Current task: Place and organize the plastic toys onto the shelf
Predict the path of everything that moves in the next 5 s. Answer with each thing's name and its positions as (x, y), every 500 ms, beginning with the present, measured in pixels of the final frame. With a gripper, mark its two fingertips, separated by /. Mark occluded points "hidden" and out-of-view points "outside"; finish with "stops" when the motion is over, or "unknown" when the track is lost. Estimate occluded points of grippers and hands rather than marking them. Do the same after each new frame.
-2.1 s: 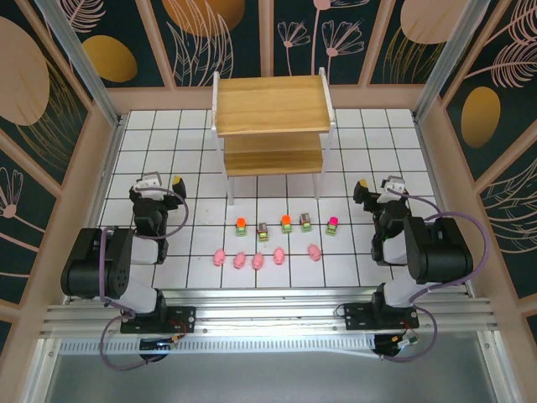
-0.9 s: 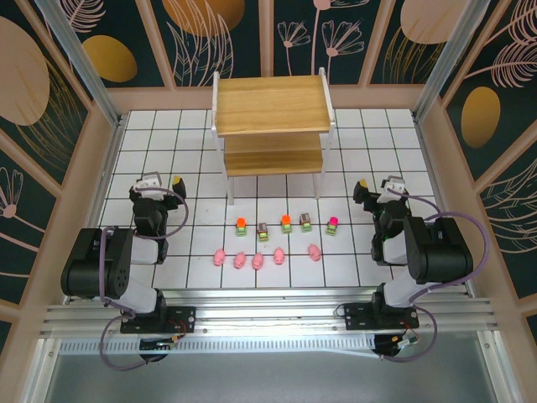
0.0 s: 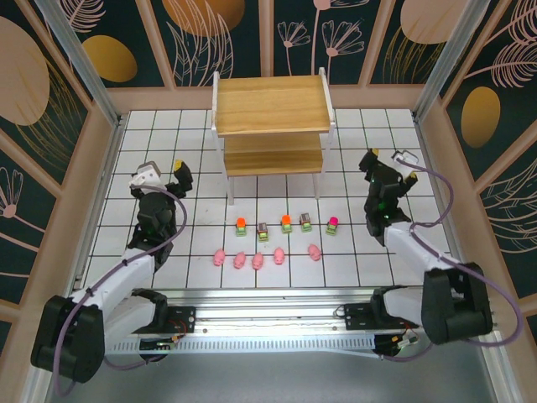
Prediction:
robot's left gripper: (146, 172)/(177, 162) (187, 194)/(216, 192) (198, 220)/(224, 221) (200, 221)/(226, 224) stops
robot's right gripper: (378, 153)/(405, 170) (329, 190)/(359, 197) (311, 227)/(336, 228) (310, 247)/(329, 246) (309, 253)/(327, 252) (309, 253)/(323, 252) (309, 253)/(322, 252) (308, 256)/(320, 254) (309, 253)/(320, 252) (311, 250)/(318, 250) (301, 225)/(308, 225)

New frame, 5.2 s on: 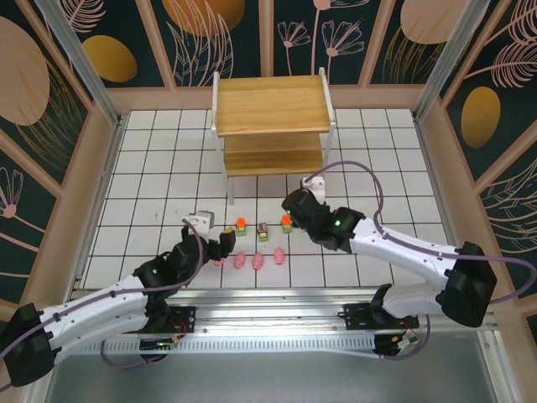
robot's right gripper: (300, 206)/(307, 206) (305, 170)/(312, 171) (305, 163)/(312, 164) (303, 162)/(310, 163) (302, 163)/(310, 163) (302, 160)/(313, 161) (302, 160)/(314, 161) (299, 162)/(315, 163) (298, 163)/(314, 164) (291, 174)/(307, 175) (298, 214)/(311, 215)

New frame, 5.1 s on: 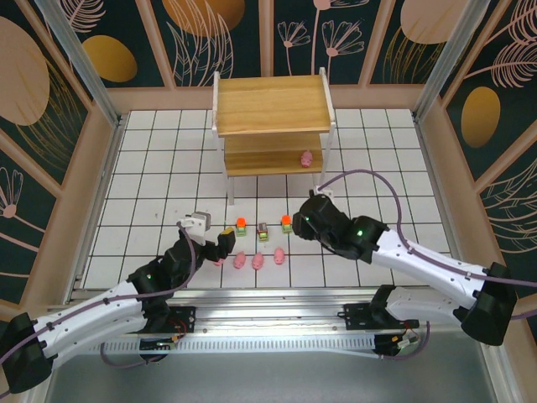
robot's left gripper: (204, 222)/(230, 228) (204, 222)/(230, 228) (210, 225)/(234, 232) (213, 225)/(236, 233) (213, 225)/(236, 233) (213, 225)/(236, 233) (213, 225)/(236, 233) (213, 225)/(236, 233) (212, 225)/(236, 233) (217, 227)/(240, 236) (221, 229)/(243, 239)
robot's right gripper: (298, 219)/(310, 220) (286, 247)/(298, 246) (277, 258)/(293, 257) (272, 258)/(289, 257) (273, 256)/(288, 255) (272, 255)/(285, 254) (274, 255)/(285, 255) (276, 255)/(283, 255) (276, 241)/(283, 241) (283, 208)/(291, 208) (285, 180)/(293, 180)

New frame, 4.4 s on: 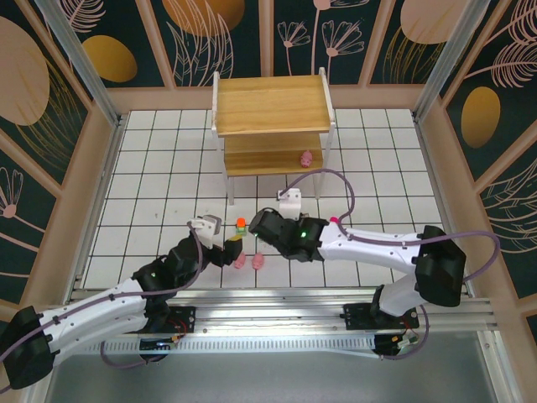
robot's right gripper: (280, 214)/(288, 214) (286, 185)/(294, 185) (285, 167)/(293, 167) (287, 160)/(295, 160) (286, 160)/(294, 160) (287, 159)/(297, 159) (285, 158)/(297, 158) (284, 158)/(298, 158) (283, 161)/(297, 160) (284, 164)/(298, 164) (282, 189)/(296, 188)

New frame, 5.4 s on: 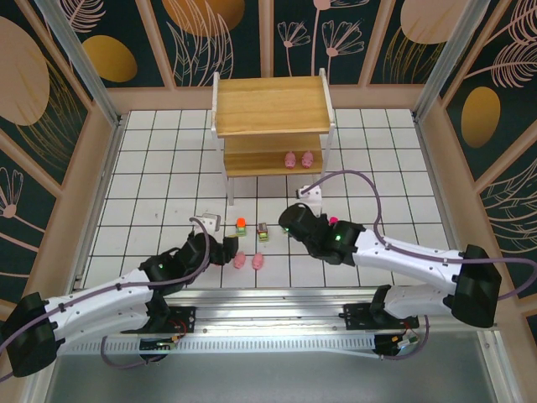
robot's left gripper: (212, 232)/(233, 236) (206, 247)/(229, 248) (205, 255)/(226, 255) (207, 259)/(225, 260) (208, 260)/(224, 261) (211, 256)/(226, 258) (215, 255)/(225, 256) (218, 246)/(225, 246) (241, 216)/(249, 217) (262, 179)/(270, 180) (268, 167)/(276, 168)
robot's right gripper: (294, 211)/(306, 210) (298, 220)/(309, 219) (302, 225)/(312, 225) (303, 227)/(312, 226) (304, 227)/(313, 226) (305, 229)/(314, 228) (306, 229)/(314, 228) (311, 230)/(319, 229) (325, 231)/(334, 232) (330, 234)/(338, 234) (330, 232)/(338, 233)

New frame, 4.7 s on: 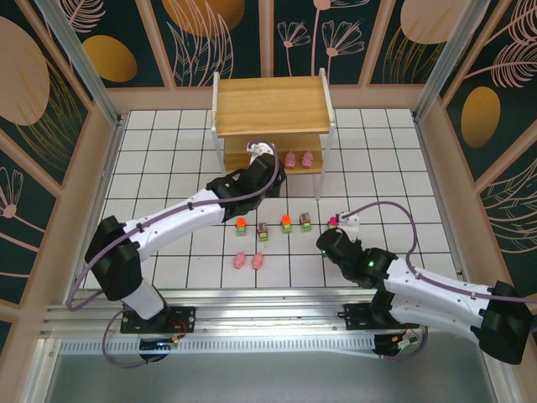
robot's left gripper: (264, 172)/(272, 173) (270, 164)/(278, 165) (270, 163)/(277, 163) (268, 161)/(277, 161) (267, 160)/(279, 160) (265, 160)/(280, 160) (263, 166)/(279, 167) (260, 181)/(276, 182) (245, 210)/(261, 213) (234, 236)/(249, 240) (229, 253)/(244, 257)

